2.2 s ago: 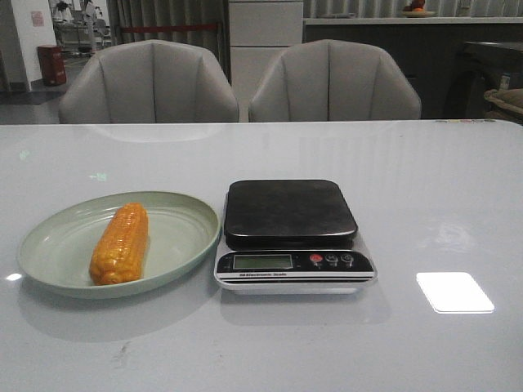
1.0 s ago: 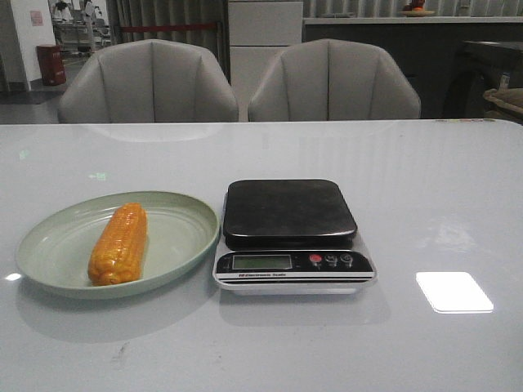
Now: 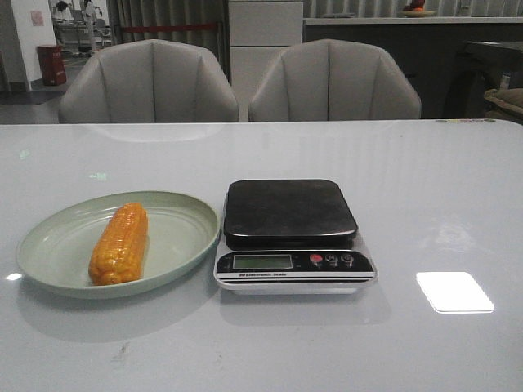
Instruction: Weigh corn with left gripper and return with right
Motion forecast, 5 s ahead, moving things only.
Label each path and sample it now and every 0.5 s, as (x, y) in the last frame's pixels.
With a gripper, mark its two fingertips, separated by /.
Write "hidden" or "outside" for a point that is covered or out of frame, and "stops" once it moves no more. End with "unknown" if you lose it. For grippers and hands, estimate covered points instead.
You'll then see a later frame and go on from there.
orange corn cob: (120, 243) (120, 243) (120, 243) (139, 220) (162, 192) (195, 185) (234, 192) (273, 199) (287, 201) stops
robot's left gripper: outside outside outside/(59, 163) (100, 237)/(161, 239) (139, 255)/(168, 255) (246, 162)/(274, 159) (287, 212)/(322, 209) (275, 187)/(335, 182) (194, 88)/(261, 79) outside outside

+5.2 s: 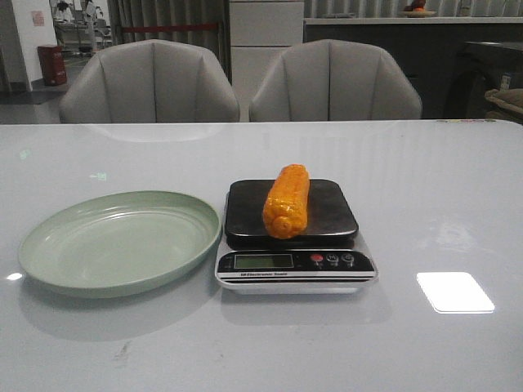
orange corn cob: (287, 201) (287, 201) (287, 201) (287, 201) (287, 201) (287, 201) (287, 201) (285, 199) (240, 166) (158, 220) (120, 241)
robot's right gripper: outside outside outside outside (514, 51)/outside (299, 81)/(364, 97) (260, 152)/(323, 158) (255, 227)/(314, 234) (208, 196)/(254, 204) (109, 254)/(160, 263) (84, 265)/(146, 273)

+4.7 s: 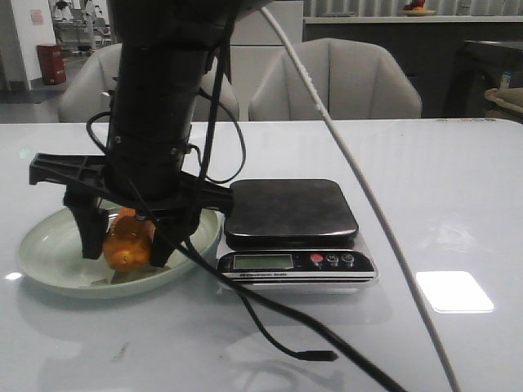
orange corn cob: (130, 238) (114, 243) stops
robot's right gripper: (95, 266)/(148, 274) (97, 235)/(160, 240) (159, 110)/(222, 112) (331, 72)/(392, 73) outside outside outside outside outside outside outside

